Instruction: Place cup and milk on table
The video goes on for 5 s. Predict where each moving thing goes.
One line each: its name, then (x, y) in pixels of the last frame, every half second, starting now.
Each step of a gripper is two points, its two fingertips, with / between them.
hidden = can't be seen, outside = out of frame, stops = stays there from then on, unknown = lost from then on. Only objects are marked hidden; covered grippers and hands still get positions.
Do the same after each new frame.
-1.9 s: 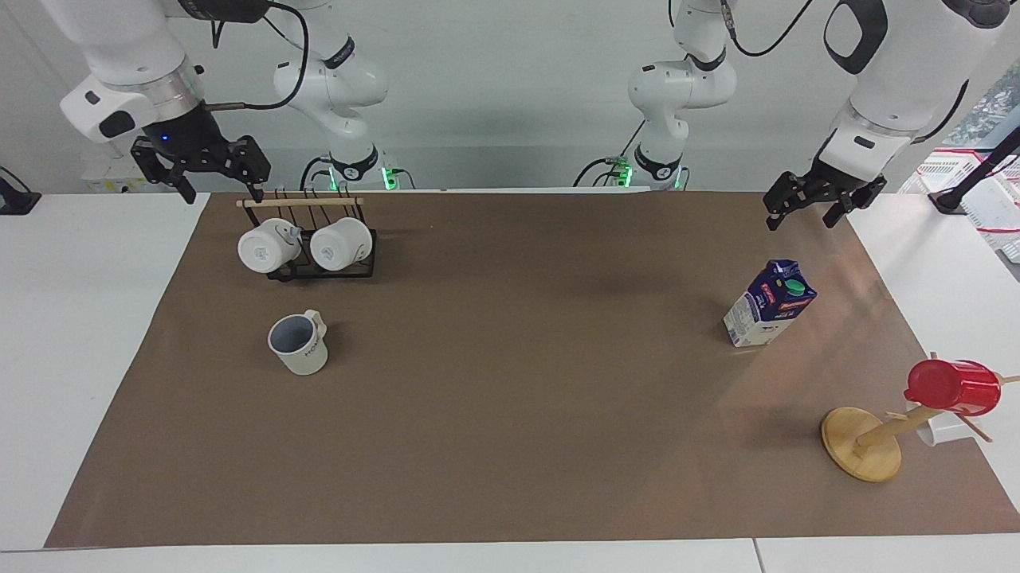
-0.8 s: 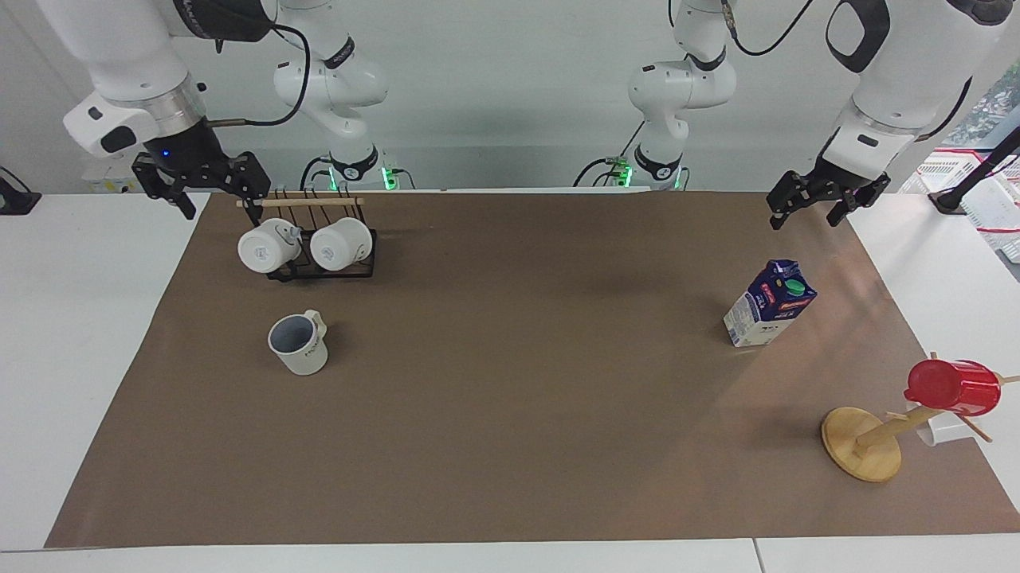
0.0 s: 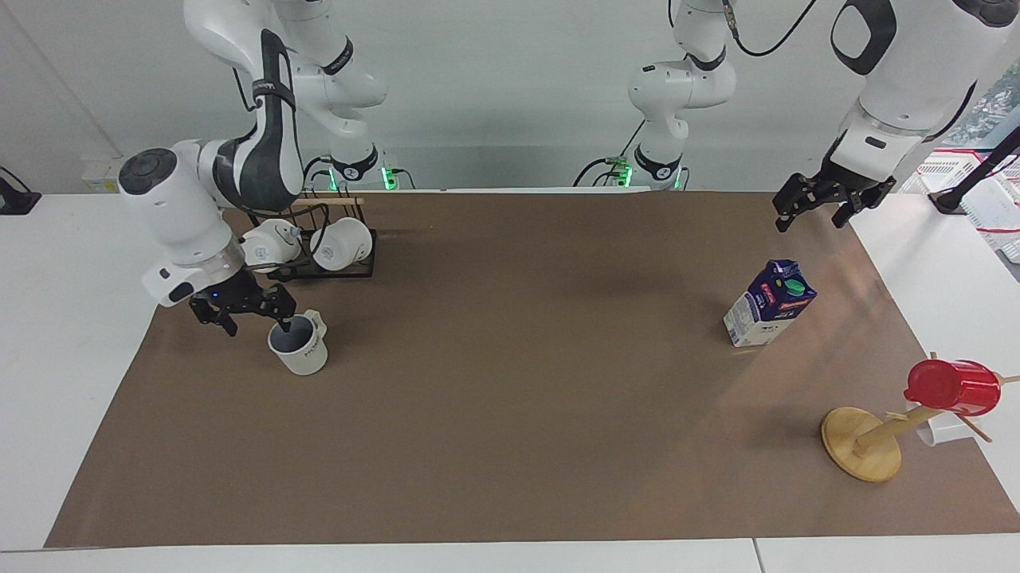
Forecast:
white mug with dark interior: (298, 342) (298, 342) (299, 341) (307, 329) (370, 325) (467, 330) (473, 339) stops
blue and white milk carton: (768, 306) (768, 306) (768, 306) (768, 306) (768, 306) (768, 306) (772, 308) (780, 310) (708, 310) (596, 315) (552, 318)
robot's left gripper: (785, 228)/(837, 223) (774, 254)/(824, 250) (773, 277)/(819, 271) (767, 289)/(811, 283) (766, 297)/(811, 290) (771, 296)/(815, 289) (777, 301)/(811, 295) (793, 298)/(813, 295) (719, 295)/(739, 292) (594, 301)/(614, 295) (540, 306)/(560, 301)
robot's right gripper: (235, 331)/(285, 328) (247, 339)/(294, 336) (268, 345)/(283, 344) (274, 337)/(276, 337) (346, 328)/(348, 328) (444, 330)/(446, 330) (452, 336)/(454, 336) (454, 341)/(456, 341) (409, 333)/(448, 334) (291, 282)/(345, 290) (207, 230)/(262, 237)

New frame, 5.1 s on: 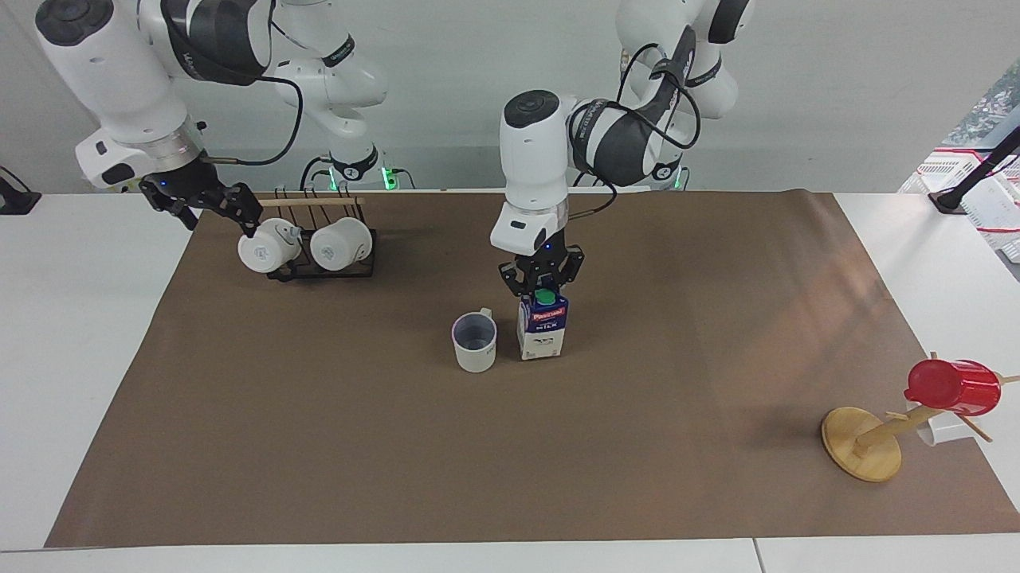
robot's left gripper: (535, 307)/(555, 301) (522, 309)/(542, 303) (519, 308)/(539, 303) (515, 309)/(542, 302) (522, 294)/(571, 281) (631, 280)/(682, 269) (734, 267)/(787, 261) (772, 232)/(826, 227) (787, 226)/(842, 222) (776, 226)/(830, 222) (775, 224)/(829, 220)
robot's right gripper: (196, 226)/(251, 233) (178, 183)/(238, 189) (180, 203)/(241, 209) (201, 203)/(263, 206) stops

